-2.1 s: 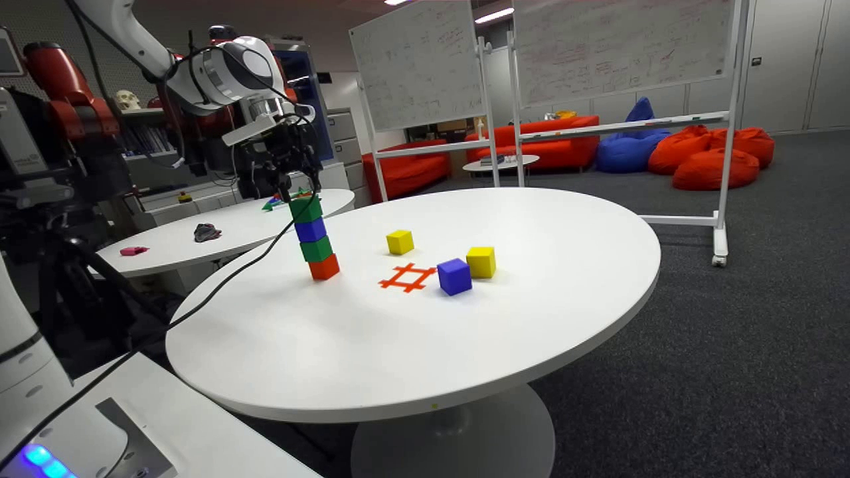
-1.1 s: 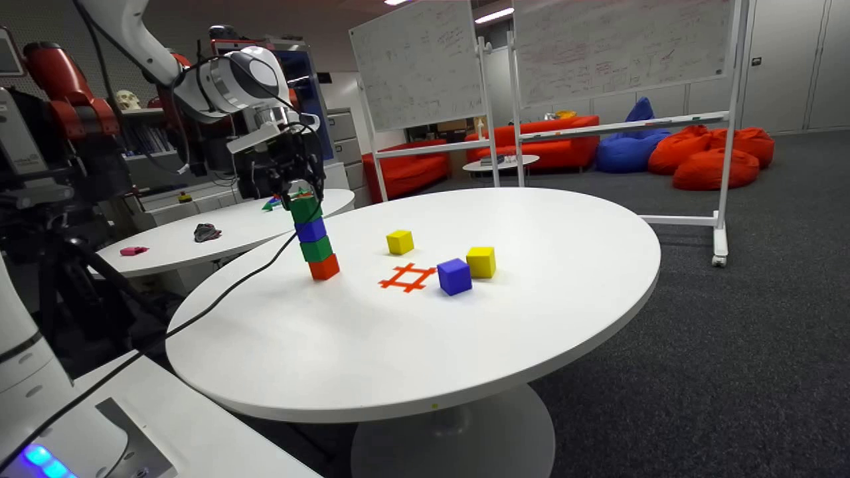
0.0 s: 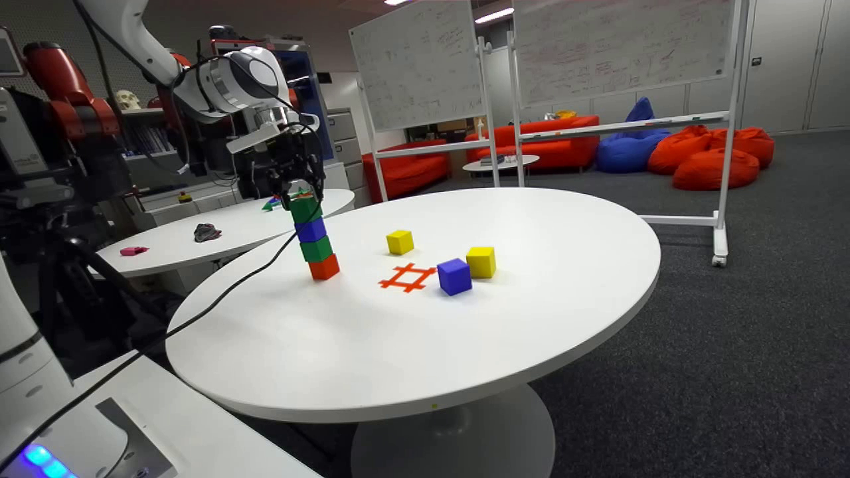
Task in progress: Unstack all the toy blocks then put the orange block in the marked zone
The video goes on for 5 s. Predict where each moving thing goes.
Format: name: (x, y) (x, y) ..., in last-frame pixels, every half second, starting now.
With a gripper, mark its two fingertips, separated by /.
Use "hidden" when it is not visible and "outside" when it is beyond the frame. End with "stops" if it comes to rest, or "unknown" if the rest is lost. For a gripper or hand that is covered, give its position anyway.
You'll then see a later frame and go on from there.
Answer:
gripper: (321, 201)/(293, 209) (319, 204)/(295, 211) (321, 201)/(293, 209) (316, 206)/(299, 211) (316, 206)/(299, 211) (314, 201)/(297, 206) (313, 200)/(296, 205) (306, 201)/(289, 206) (302, 204)/(285, 210) stops

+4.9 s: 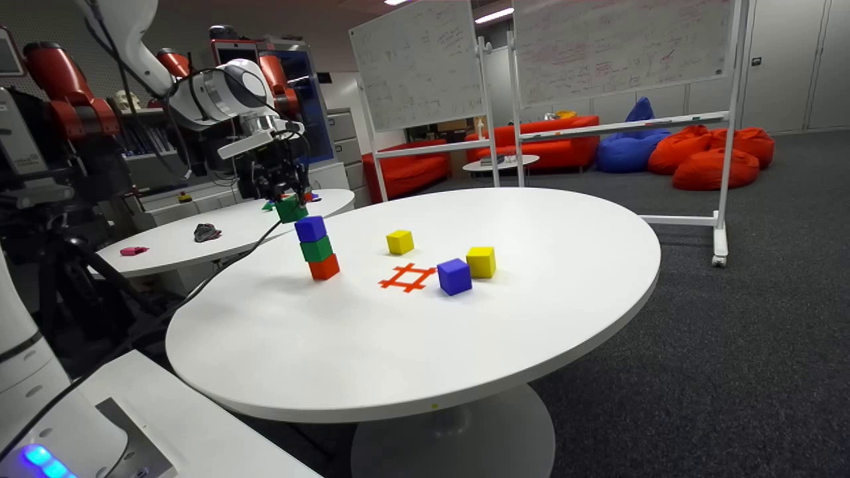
green toy block: (291, 208) (292, 207) (299, 203) (310, 201) (323, 203) (331, 206) (335, 207) (344, 206) (351, 208) stops
gripper: (304, 207)/(287, 213) (305, 207)/(288, 213) (308, 200)/(292, 205) (323, 198)/(307, 204) (335, 202)/(319, 207) (343, 204)/(327, 209) (348, 206)/(331, 210) (353, 205)/(337, 208) (364, 208)/(347, 210) stops

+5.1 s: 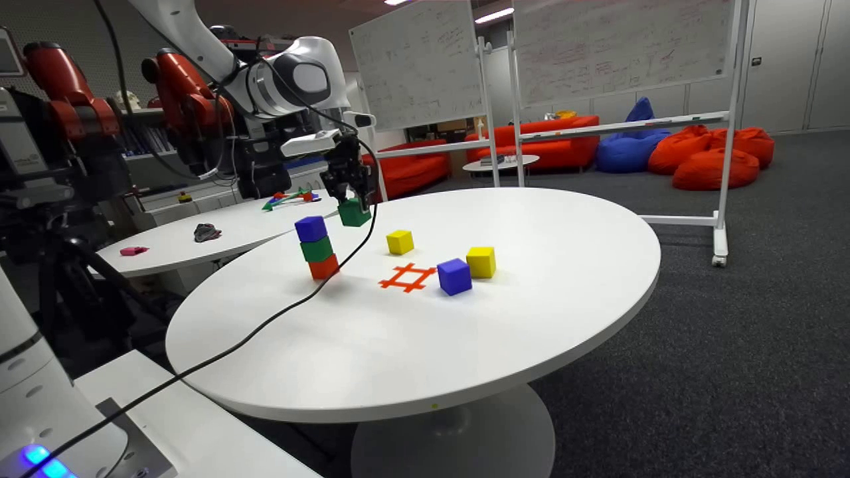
green toy block: (355, 212) (355, 212) (363, 214) (373, 215) (381, 216) (381, 216) (381, 220) (382, 220) (386, 210) (390, 195) (393, 193)
gripper: (367, 213)/(350, 214) (367, 213)/(350, 214) (373, 216)/(356, 216) (390, 218)/(373, 218) (394, 218)/(377, 218) (394, 218)/(377, 218) (393, 222)/(377, 222) (393, 223)/(377, 222) (398, 212)/(381, 212) (403, 194)/(386, 195) (404, 194)/(387, 195)

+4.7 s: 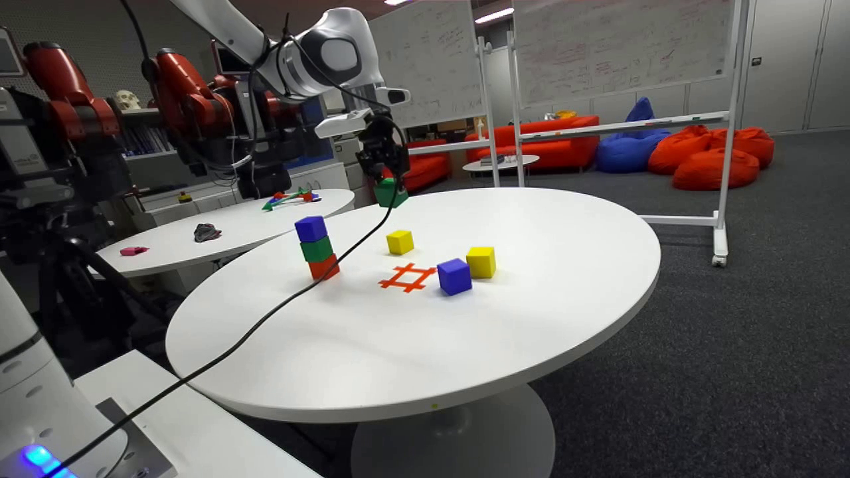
green toy block: (390, 193) (395, 193) (398, 190) (401, 186) (404, 183) (414, 199) (425, 214) (431, 218) stops
gripper: (403, 194)/(386, 195) (407, 194)/(390, 195) (414, 187)/(397, 189) (413, 176)/(396, 178) (415, 183)/(398, 185) (427, 204)/(411, 205) (437, 217)/(420, 217) (442, 220)/(426, 220) stops

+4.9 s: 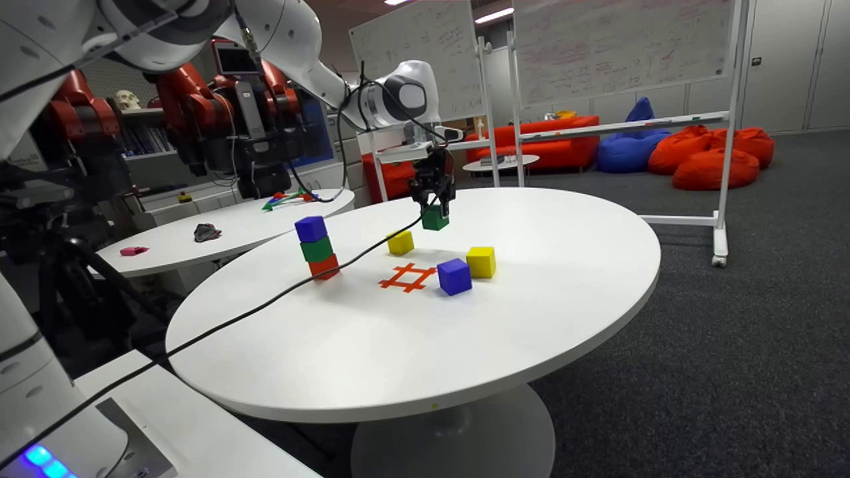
green toy block: (434, 216) (438, 231) (442, 235) (445, 238) stops
gripper: (446, 219)/(429, 219) (449, 233)/(432, 233) (453, 238)/(437, 237) (456, 240)/(440, 239) (458, 241)/(442, 240) (459, 240)/(443, 239) (465, 235)/(438, 234) stops

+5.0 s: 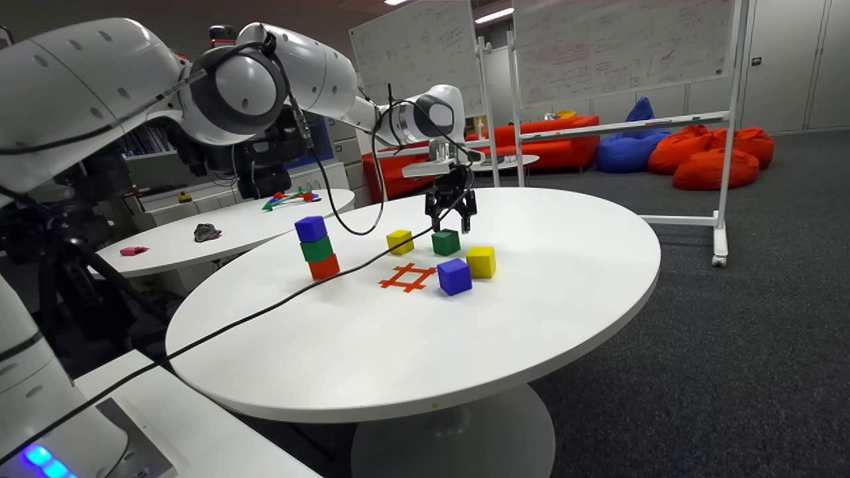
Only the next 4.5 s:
gripper: (466, 234)/(439, 233) (465, 234)/(439, 233) (468, 219)/(442, 219) (462, 207)/(436, 208) (455, 203)/(428, 205) (450, 206)/(423, 208) (450, 206)/(423, 208) (446, 203)/(419, 205) (434, 204)/(407, 206) (431, 204)/(404, 206)

